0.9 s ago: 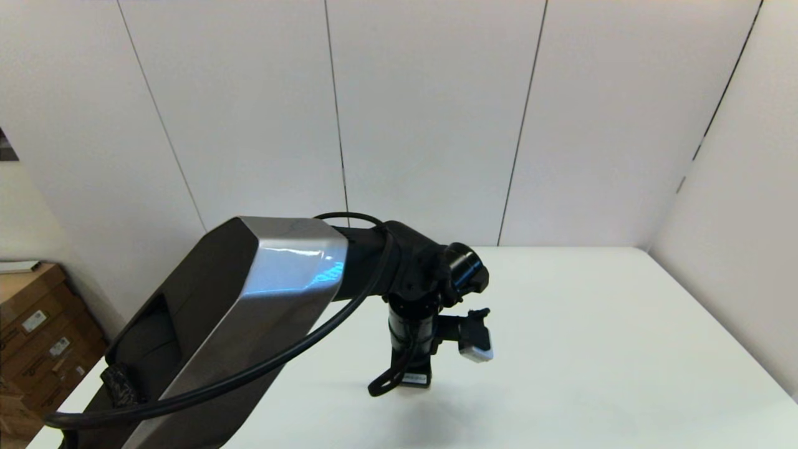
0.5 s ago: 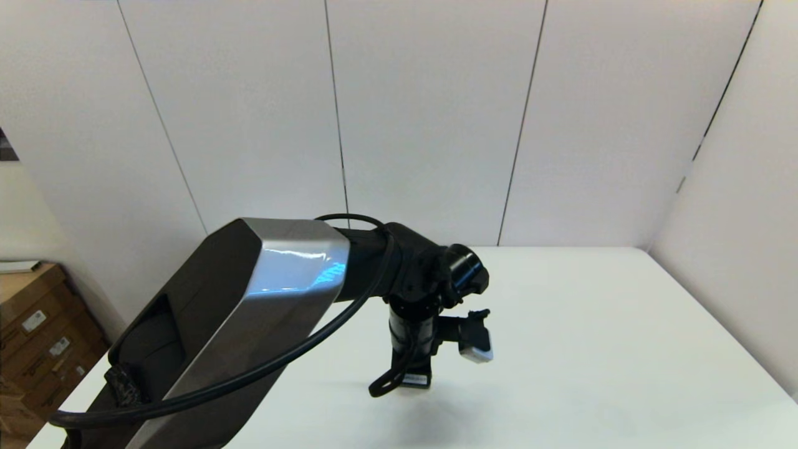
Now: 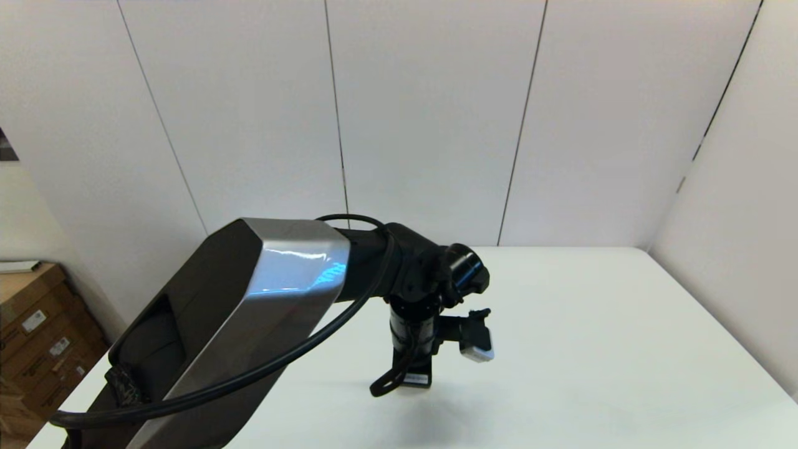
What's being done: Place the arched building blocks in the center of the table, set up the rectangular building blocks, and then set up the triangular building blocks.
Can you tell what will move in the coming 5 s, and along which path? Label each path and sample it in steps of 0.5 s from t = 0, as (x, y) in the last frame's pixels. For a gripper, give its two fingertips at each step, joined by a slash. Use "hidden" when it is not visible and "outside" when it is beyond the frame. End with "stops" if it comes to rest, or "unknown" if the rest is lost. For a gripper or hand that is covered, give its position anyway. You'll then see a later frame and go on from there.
robot's left gripper: (409, 356)/(409, 368) (409, 357)/(409, 369) (410, 344)/(409, 381) (421, 302)/(425, 353) (326, 171)/(349, 226) (59, 184)/(125, 248) outside outside outside outside outside

